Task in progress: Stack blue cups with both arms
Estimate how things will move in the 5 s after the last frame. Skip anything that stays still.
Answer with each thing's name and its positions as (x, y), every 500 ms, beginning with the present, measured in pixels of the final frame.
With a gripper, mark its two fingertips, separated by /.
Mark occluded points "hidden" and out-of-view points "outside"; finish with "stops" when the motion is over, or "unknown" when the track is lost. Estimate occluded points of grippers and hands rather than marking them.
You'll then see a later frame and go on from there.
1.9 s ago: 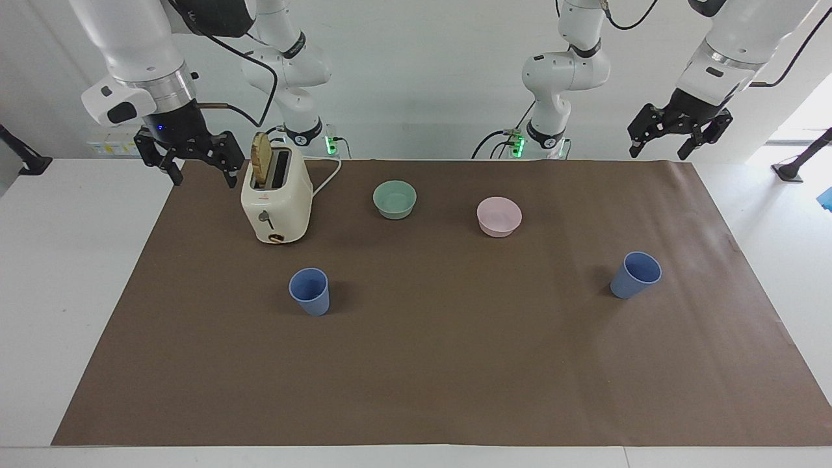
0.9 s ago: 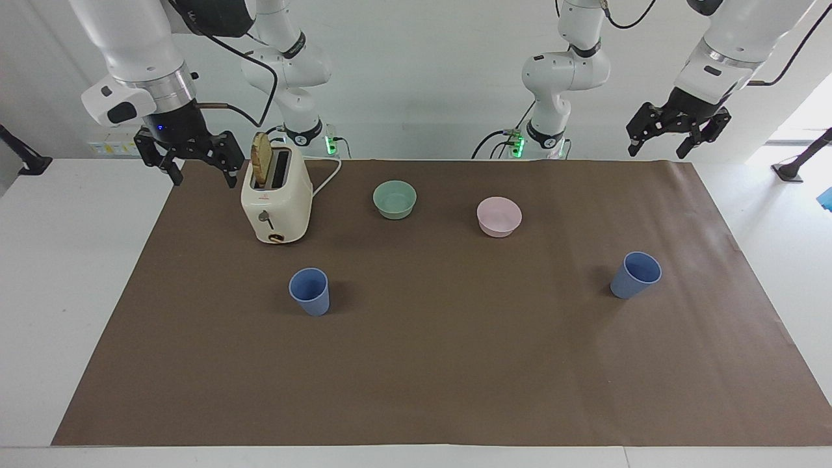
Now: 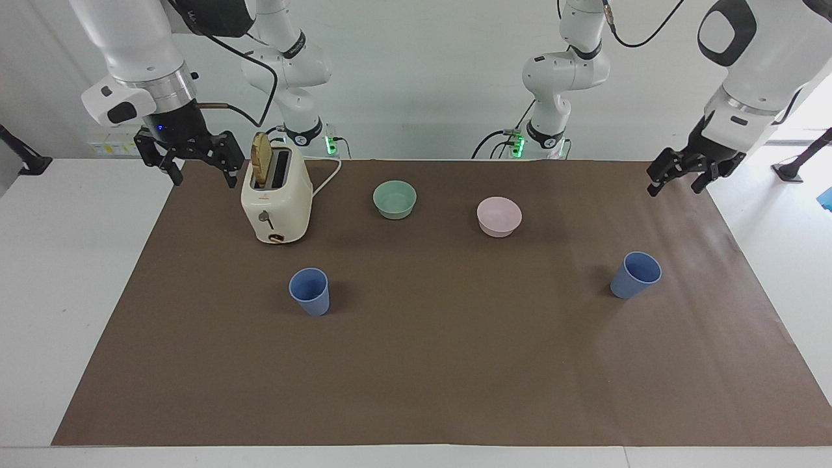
blue cup: (636, 274) (636, 274) (636, 274) (635, 276) (625, 279) (560, 273) (492, 273) (460, 275) (454, 275) stops
robot's left gripper: (656, 195)/(696, 192) (673, 256)/(703, 244) (648, 278)/(674, 265) (652, 278)/(657, 275) (651, 276)/(652, 275) (566, 265)/(567, 264) (489, 265)/(491, 265) (473, 271)/(475, 270) (466, 271)/(467, 271) (463, 272)/(469, 270) (470, 271)/(498, 257)

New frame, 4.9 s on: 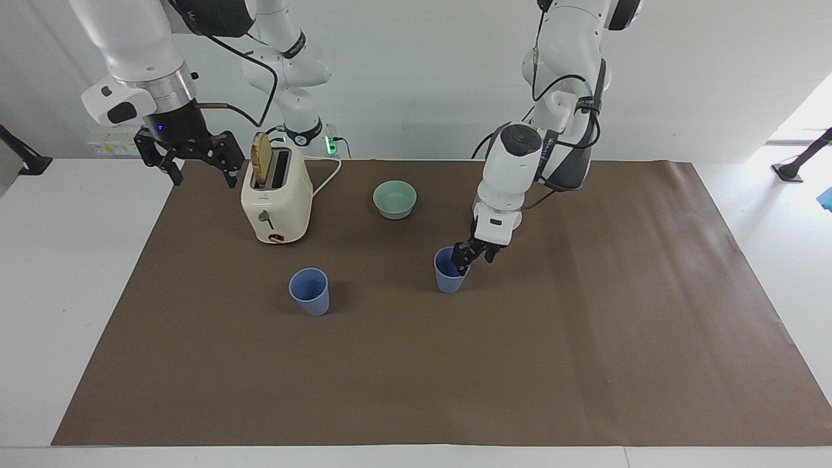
blue cup: (309, 291) (309, 291) (309, 291) (309, 291) (309, 291) (309, 291) (310, 293) (313, 298) (350, 281) (409, 254) (441, 239)
robot's left gripper: (463, 275)/(487, 263) (527, 246)/(559, 233) (583, 214)/(624, 210) (628, 179)/(672, 179) (638, 147)/(684, 148) stops
robot's right gripper: (181, 182)/(232, 185) (181, 183)/(232, 185) (193, 205)/(242, 206) (224, 251)/(268, 250) (254, 283)/(295, 280) (263, 298)/(302, 296) (278, 301)/(302, 299) (293, 301)/(296, 301) (329, 281)/(331, 281) (398, 249)/(401, 249) (424, 236)/(426, 235)

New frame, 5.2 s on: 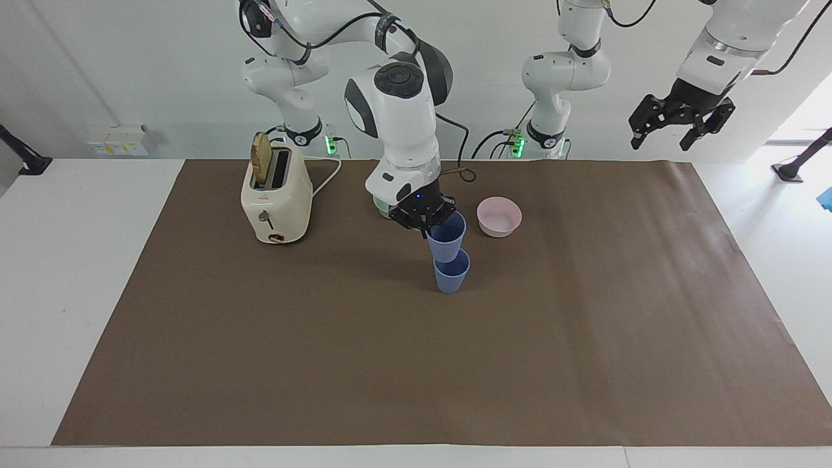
blue cup: (446, 237) (450, 243) (451, 249) (452, 256) (452, 260) stops
robot's right gripper: (425, 236)/(428, 236) (428, 244)/(431, 243) (432, 249)/(434, 249) (434, 256)/(436, 256) (432, 260)/(436, 259) (420, 262)/(444, 259) (383, 255)/(425, 253) (320, 250)/(365, 249) (260, 217)/(309, 216) (225, 188)/(275, 188) (212, 176)/(263, 177)

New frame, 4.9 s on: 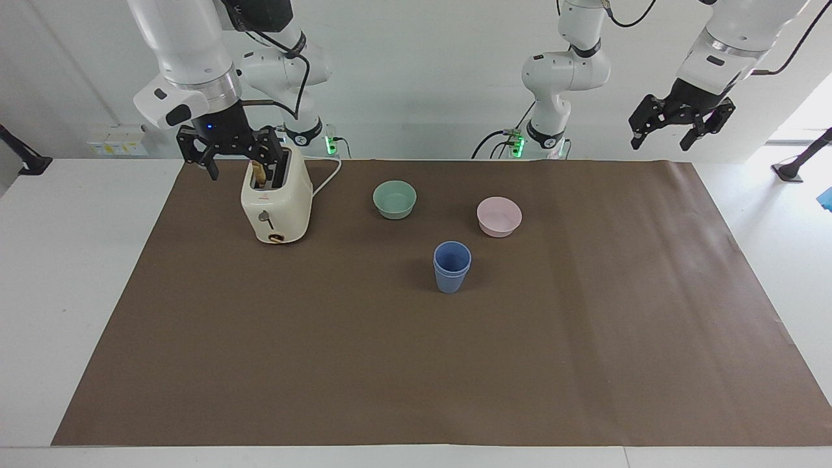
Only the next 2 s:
robot's right gripper: (217, 177)/(268, 177) (199, 176)/(250, 178) (198, 176)/(248, 177) (205, 176)/(256, 175) unknown

